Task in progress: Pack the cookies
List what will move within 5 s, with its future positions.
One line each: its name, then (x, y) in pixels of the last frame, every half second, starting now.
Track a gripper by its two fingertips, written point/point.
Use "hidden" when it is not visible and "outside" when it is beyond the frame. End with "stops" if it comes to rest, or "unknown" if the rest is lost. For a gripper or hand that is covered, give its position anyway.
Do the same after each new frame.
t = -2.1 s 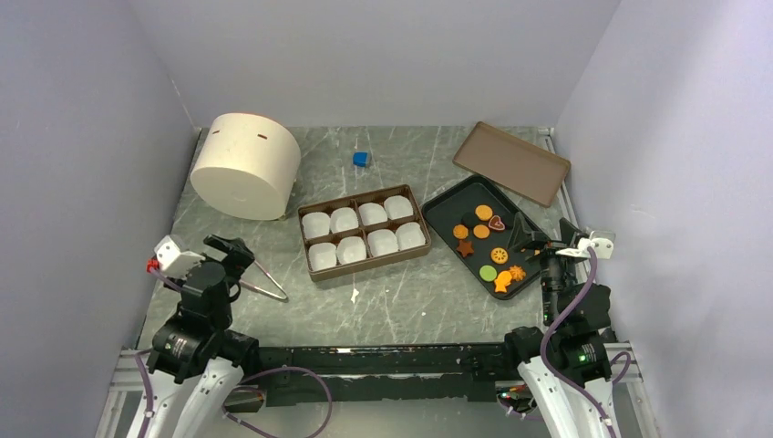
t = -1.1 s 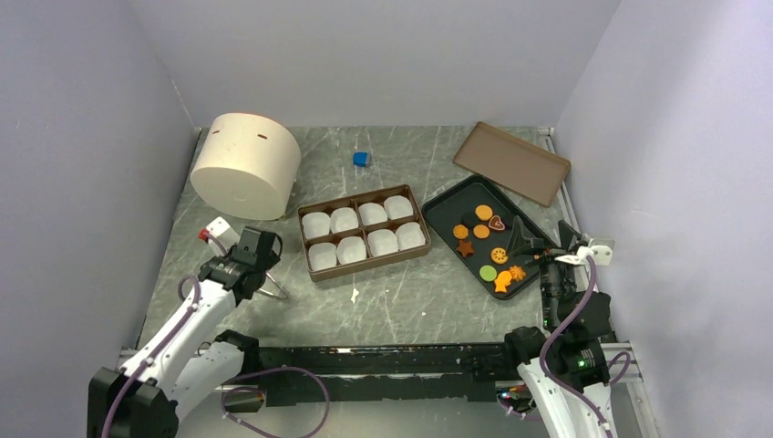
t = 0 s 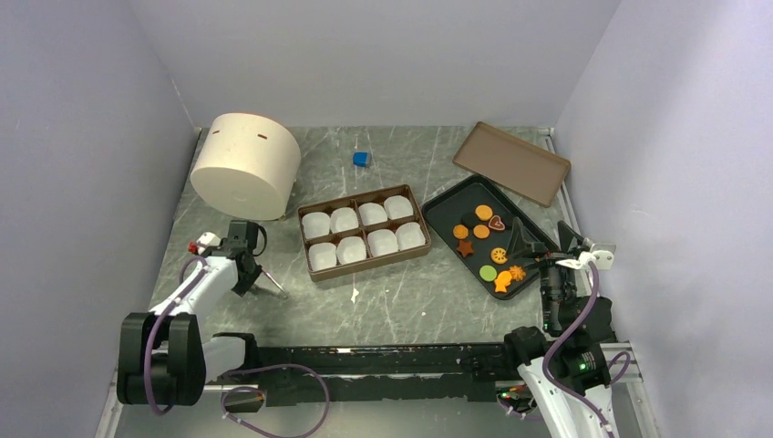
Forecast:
metal tongs with pink tips: (255, 275) (256, 272) (263, 261) (285, 241) (317, 227) (341, 218) (355, 211) (356, 211) (359, 211) (363, 213) (364, 214)
robot's left gripper: (241, 289)/(248, 280) (244, 284)/(244, 283) (248, 265)/(249, 265) (286, 239)/(286, 238) (317, 225)/(318, 225) (337, 212)/(338, 212) (355, 207)/(355, 207) (359, 206)/(360, 206) (364, 206)/(364, 206) stops
robot's right gripper: (518, 217)/(559, 219) (516, 217)/(558, 219) (491, 213)/(530, 208) (445, 221)/(472, 210) (411, 226)/(429, 215) (389, 231)/(401, 221) (366, 242)/(372, 230) (362, 240)/(361, 230) stops

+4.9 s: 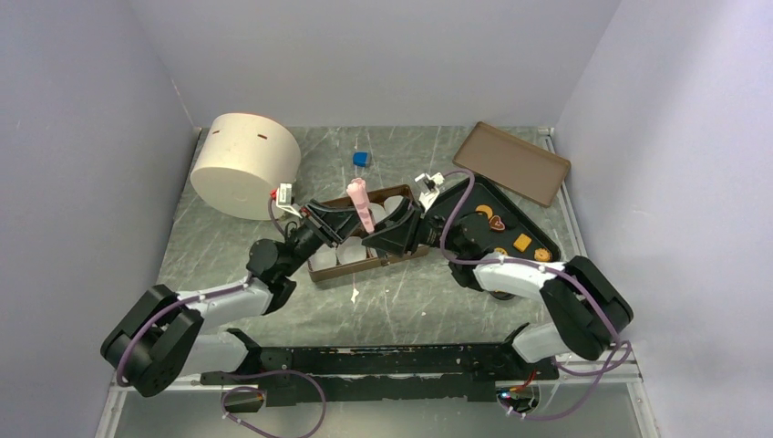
metal tongs with pink tips: (364, 214) (366, 214) (362, 213) (351, 223) (349, 230) (348, 235) (349, 241) (350, 248) (372, 242) (402, 232) (430, 223)
robot's left gripper: (369, 208)/(370, 210) (351, 208)/(355, 210) (336, 217)/(348, 216) (341, 224)/(354, 218) (345, 229)/(353, 221) (351, 229)/(353, 224) (353, 235)/(354, 228) (353, 235)/(354, 229) (342, 246)/(348, 227) (293, 220)/(318, 204) (255, 192)/(295, 190)
robot's right gripper: (362, 240)/(360, 234) (364, 240)/(366, 233) (361, 236)/(367, 230) (351, 249)/(358, 241) (351, 254)/(359, 245) (351, 259)/(359, 249) (351, 260)/(360, 250) (351, 260)/(359, 250) (352, 256)/(360, 247) (378, 250)/(386, 242) (435, 231)/(445, 228)

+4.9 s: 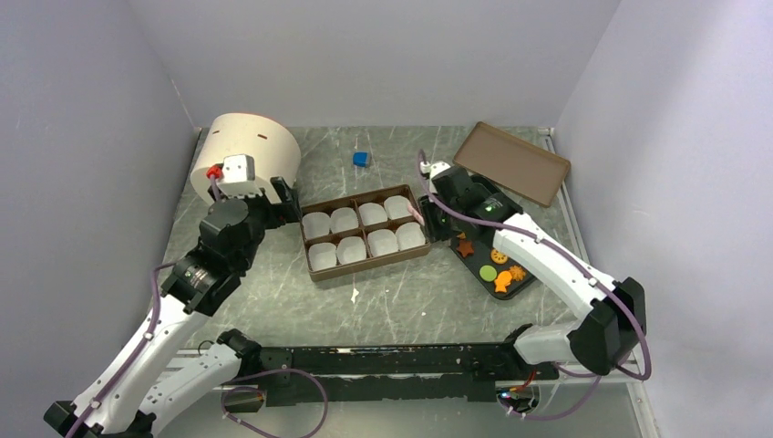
metal tongs with pink tips: (428, 223) (449, 229) (466, 235) (465, 238) (461, 234) (442, 220) (423, 207) (406, 211) (401, 214) (401, 213) (416, 206)
round orange cookie: (460, 231) (460, 231) (460, 231) (460, 231) hidden hidden (408, 194) hidden hidden hidden (397, 209)
robot's left gripper: (257, 193)/(296, 189) (262, 199)/(301, 202) stops
robot's right gripper: (428, 232)/(438, 228) (461, 237)/(472, 236) (464, 247)/(477, 246) (463, 249)/(476, 248) (463, 248)/(474, 248) (459, 235)/(470, 234) (427, 218)/(437, 215) (411, 224)/(420, 220) (407, 224)/(416, 220) (405, 223)/(417, 218) (409, 210)/(420, 206)

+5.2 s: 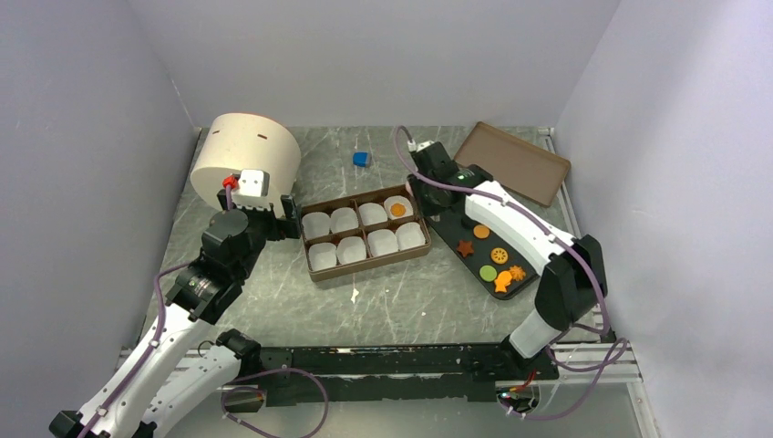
metal tongs with pink tips: (424, 202) (456, 213) (470, 220) (470, 224) (468, 225) (464, 224) (450, 213) (420, 215) (390, 218) (379, 220) (378, 220)
robot's right gripper: (423, 210)/(434, 206) (461, 225)/(473, 224) (469, 230)/(483, 230) (469, 235)/(483, 234) (468, 239)/(481, 238) (465, 237)/(476, 237) (451, 223)/(462, 221) (414, 209)/(425, 205) (392, 227)/(402, 222) (382, 230)/(392, 224) (381, 230)/(394, 223)

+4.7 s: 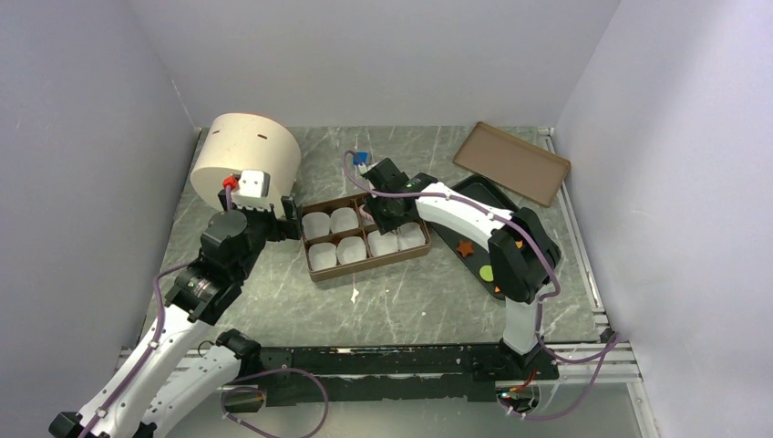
metal tongs with pink tips: (378, 220) (378, 220) (404, 213) (443, 217) (477, 230) (483, 235) (483, 238) (482, 238) (464, 226) (436, 223) (419, 235)
round orange cookie: hidden hidden (481, 231) (481, 231) hidden hidden hidden hidden (448, 206) (427, 209) hidden
robot's right gripper: (381, 230)/(392, 224) (382, 229)/(393, 222) (396, 212)/(407, 207) (443, 228)/(456, 225) (474, 242)/(488, 242) (479, 244)/(494, 245) (479, 249)/(493, 251) (477, 249)/(489, 250) (470, 234)/(481, 235) (435, 232)/(446, 229) (423, 254)/(434, 249)

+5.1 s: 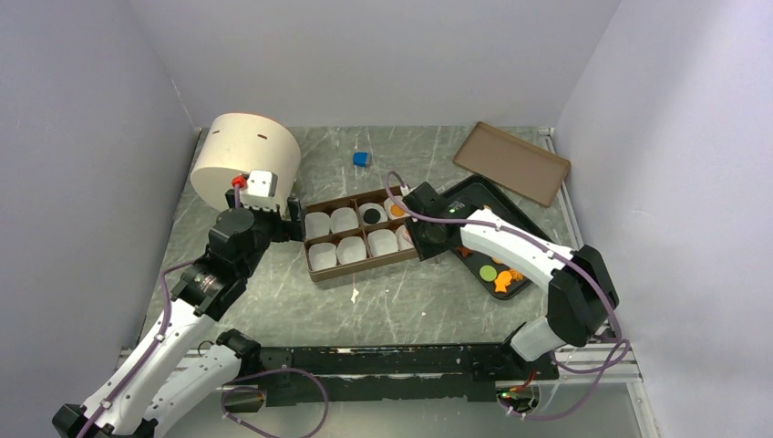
metal tongs with pink tips: (417, 240) (415, 242) (419, 236) (438, 228) (463, 234) (467, 245) (467, 249) (467, 246) (456, 233) (430, 222) (400, 236)
brown star cookie: (465, 248) (465, 248) (465, 248) (465, 248) (465, 248) hidden hidden hidden (450, 223) (421, 210) (390, 228)
robot's right gripper: (423, 255)/(434, 250) (421, 253)/(434, 247) (422, 249)/(434, 243) (439, 235)/(450, 232) (464, 245)/(476, 245) (466, 258)/(478, 258) (466, 260)/(479, 260) (466, 263)/(477, 263) (464, 245)/(474, 245) (433, 233)/(443, 230) (405, 246)/(414, 242)

